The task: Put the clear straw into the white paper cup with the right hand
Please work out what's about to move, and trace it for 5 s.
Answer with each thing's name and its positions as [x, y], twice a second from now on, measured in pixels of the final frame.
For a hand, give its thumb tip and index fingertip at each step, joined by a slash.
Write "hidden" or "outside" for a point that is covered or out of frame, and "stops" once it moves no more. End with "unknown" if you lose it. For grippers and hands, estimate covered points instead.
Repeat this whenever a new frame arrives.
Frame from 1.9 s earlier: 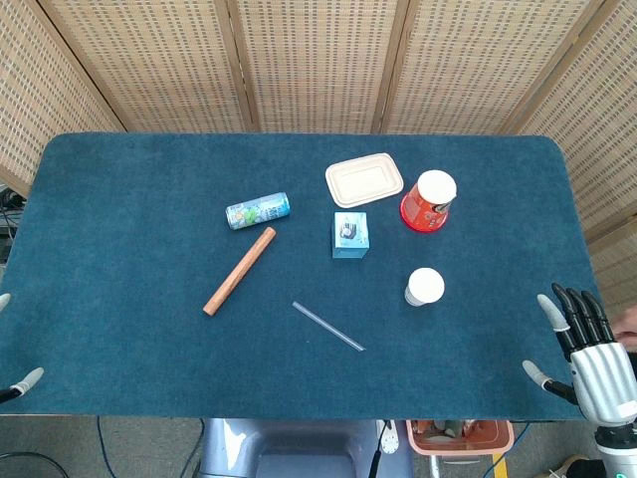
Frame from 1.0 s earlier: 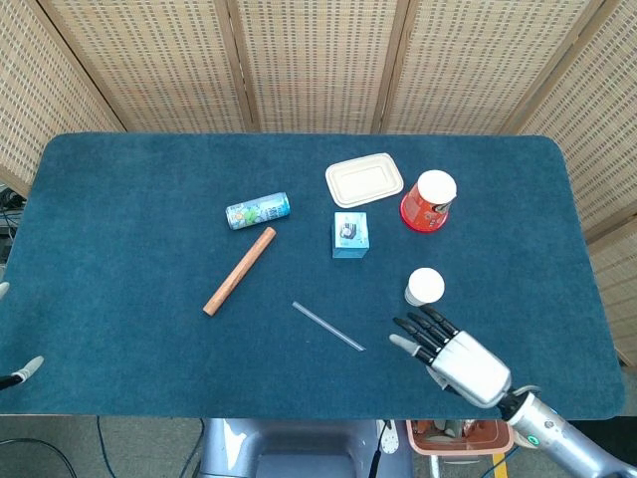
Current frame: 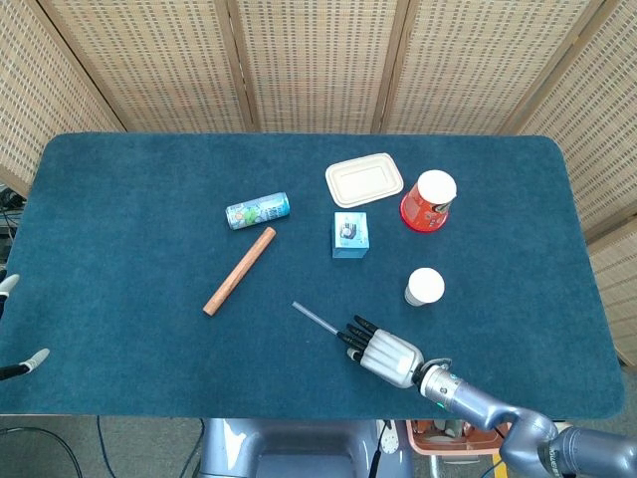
clear straw: [328, 327] [333, 317] [334, 314] [334, 313] [334, 313] [334, 313] [333, 312] [333, 312] [333, 313] [329, 313] [311, 314]
left robot hand: [48, 351]/[18, 276] [49, 351]/[20, 277] [51, 351]/[22, 276] [49, 350]/[20, 275] [45, 346]/[14, 271] [41, 345]/[8, 269] [40, 344]/[6, 268] [40, 344]/[6, 268] [41, 344]/[7, 268] [42, 344]/[8, 268] [45, 345]/[14, 270]
right robot hand: [355, 358]/[348, 351] [369, 343]/[364, 335] [376, 332]/[370, 324] [373, 328]/[354, 301] [335, 320]/[326, 294] [321, 314]/[317, 290] [320, 312]/[317, 289] [316, 317]/[312, 298] [313, 319]/[311, 309] [309, 322]/[307, 313] [292, 321]/[291, 312]

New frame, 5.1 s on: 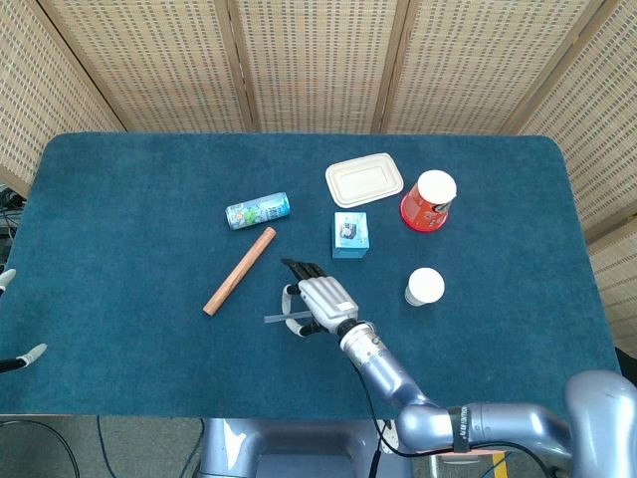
clear straw: [307, 315] [355, 271] [400, 257] [405, 259] [405, 260] [407, 264] [408, 268] [410, 273] stops
left robot hand: [46, 346]/[15, 271] [50, 348]/[21, 273] [53, 348]/[25, 273] [53, 347]/[25, 272] [53, 347]/[26, 273] [54, 347]/[27, 273] [55, 347]/[28, 273] [54, 347]/[28, 273] [54, 348]/[28, 273] [52, 348]/[25, 274] [49, 351]/[18, 277]
right robot hand: [288, 321]/[287, 312] [339, 267]/[340, 256] [390, 249]/[391, 240] [395, 251]/[396, 243] [397, 252]/[398, 245] [399, 255]/[400, 248] [400, 261]/[401, 253] [398, 267]/[399, 255] [398, 274]/[401, 230] [419, 292]/[416, 222] [488, 325]/[488, 256]

